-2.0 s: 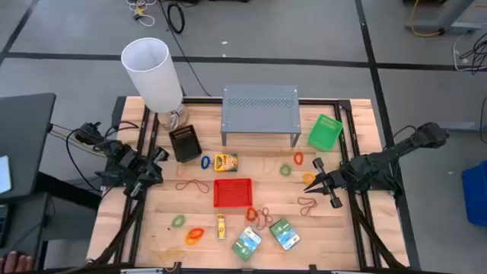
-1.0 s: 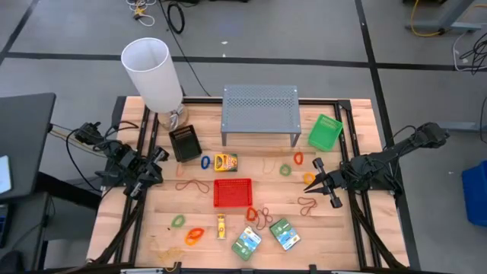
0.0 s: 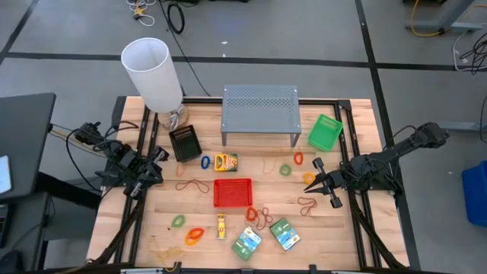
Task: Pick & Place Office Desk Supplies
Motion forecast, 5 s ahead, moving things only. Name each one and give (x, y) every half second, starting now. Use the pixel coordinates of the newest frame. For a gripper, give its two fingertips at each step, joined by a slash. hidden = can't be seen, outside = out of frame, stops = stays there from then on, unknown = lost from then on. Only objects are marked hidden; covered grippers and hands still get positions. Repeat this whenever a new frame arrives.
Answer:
robot's left gripper: (163, 181)/(162, 182) (166, 180)/(165, 181) (192, 166)/(192, 167) (194, 163)/(194, 164) (194, 163)/(194, 164) (194, 163)/(194, 164) (194, 163)/(194, 164) (196, 161)/(196, 167) (197, 159)/(198, 168) stops
robot's right gripper: (305, 193)/(304, 191) (306, 192)/(305, 190) (299, 172)/(298, 171) (297, 171)/(297, 170) (297, 172)/(297, 170) (297, 171)/(297, 170) (296, 162)/(296, 161) (292, 167)/(294, 158) (291, 176)/(292, 165) (305, 190)/(306, 179) (307, 188)/(308, 177)

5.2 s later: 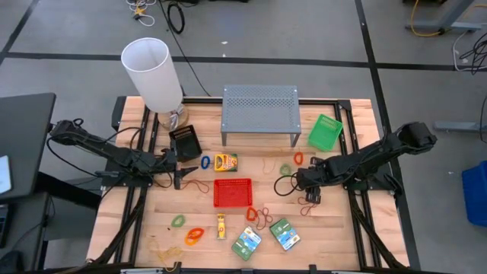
yellow hair tie: hidden hidden (314, 153) (327, 141) hidden hidden hidden hidden hidden (323, 142) (323, 142)
robot's right gripper: (306, 187)/(308, 179) (306, 181)/(306, 181) (317, 156)/(317, 155) (328, 143)/(329, 143) (326, 139)/(327, 139) (319, 145)/(324, 140) (310, 151)/(315, 142) (295, 172)/(298, 163) (297, 167)/(299, 157) (296, 168)/(298, 159) (297, 170)/(297, 169)

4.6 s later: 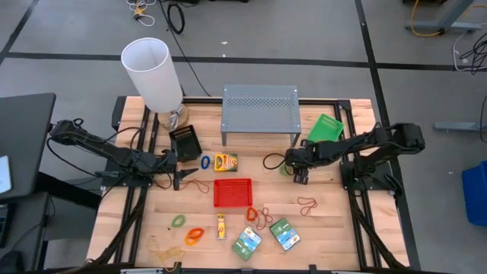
orange hair tie: hidden hidden hidden (309, 152) hidden hidden hidden hidden hidden (320, 141) (320, 141)
robot's right gripper: (297, 168)/(299, 160) (297, 170)/(297, 169) (294, 173)/(294, 173) (310, 154)/(310, 153) (324, 140)/(324, 140) (326, 139)/(326, 139) (321, 144)/(327, 137) (301, 155)/(307, 146) (280, 184)/(282, 173) (280, 180)/(282, 170) (281, 181)/(281, 176)

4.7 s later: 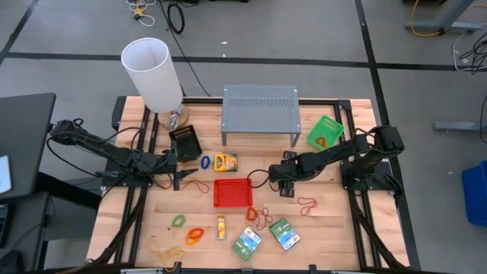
green hair tie: hidden hidden hidden (311, 160) (322, 147) (322, 141) hidden hidden hidden (322, 139) (322, 139)
robot's right gripper: (281, 180)/(282, 171) (281, 182)/(281, 181) (292, 185)/(292, 184) (314, 160)/(314, 160) (325, 148)/(325, 148) (321, 147)/(321, 147) (320, 149)/(323, 145) (315, 150)/(320, 144) (282, 184)/(284, 176) (264, 191)/(265, 182) (270, 181)/(269, 172)

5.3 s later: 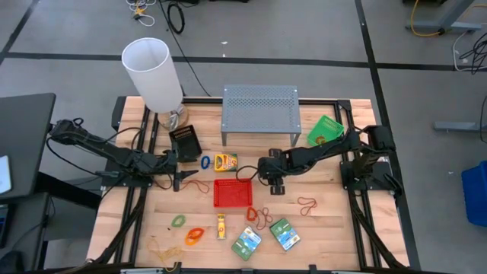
robot's right gripper: (268, 179)/(268, 171) (268, 177)/(267, 169) (268, 178)/(268, 177) (262, 188)/(262, 188) (257, 181)/(257, 181) (250, 179)/(250, 179) (236, 193)/(236, 193) (239, 195)/(239, 194) (244, 202)/(242, 191) (260, 216)/(259, 204) (264, 217)/(264, 206)

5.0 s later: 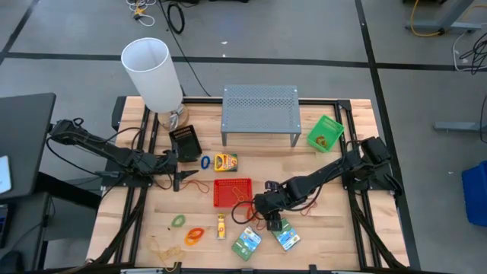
red rubber band: (263, 218) (263, 218) (263, 218) hidden hidden hidden hidden (231, 195) stops
robot's left gripper: (198, 161)/(199, 171) (198, 161)/(199, 171) (198, 161)/(199, 171) (198, 161)/(199, 171) (198, 161)/(199, 171) (198, 161)/(199, 171) (198, 162)/(199, 172) (199, 171)/(199, 181) (198, 180)/(197, 190) (199, 185)/(198, 192) (202, 186)/(202, 186)
robot's right gripper: (264, 217)/(264, 206) (264, 216)/(264, 206) (264, 211)/(264, 210) (265, 192)/(265, 192) (245, 188)/(245, 188) (229, 196)/(229, 196) (230, 198)/(227, 189) (242, 196)/(240, 185) (259, 193)/(257, 182) (261, 197)/(258, 186) (261, 199)/(259, 188)

